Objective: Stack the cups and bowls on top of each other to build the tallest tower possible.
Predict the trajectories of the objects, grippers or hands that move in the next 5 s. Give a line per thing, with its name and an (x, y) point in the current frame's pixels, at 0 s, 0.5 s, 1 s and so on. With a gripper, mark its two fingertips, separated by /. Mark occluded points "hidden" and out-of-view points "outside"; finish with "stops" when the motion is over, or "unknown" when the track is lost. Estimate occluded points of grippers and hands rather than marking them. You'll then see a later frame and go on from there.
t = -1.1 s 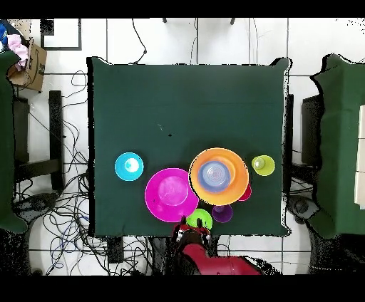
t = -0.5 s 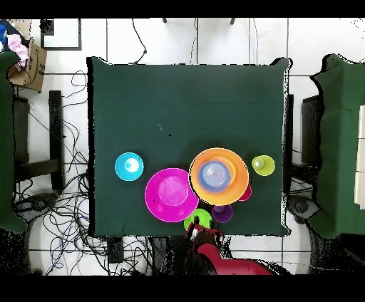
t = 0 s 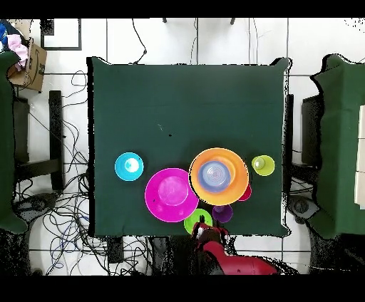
gripper: (204, 216)/(215, 219) (209, 216)/(220, 219) (210, 215)/(220, 218) (211, 213)/(221, 216) (213, 208)/(223, 211) (210, 203)/(220, 205) (207, 202)/(217, 203) stops

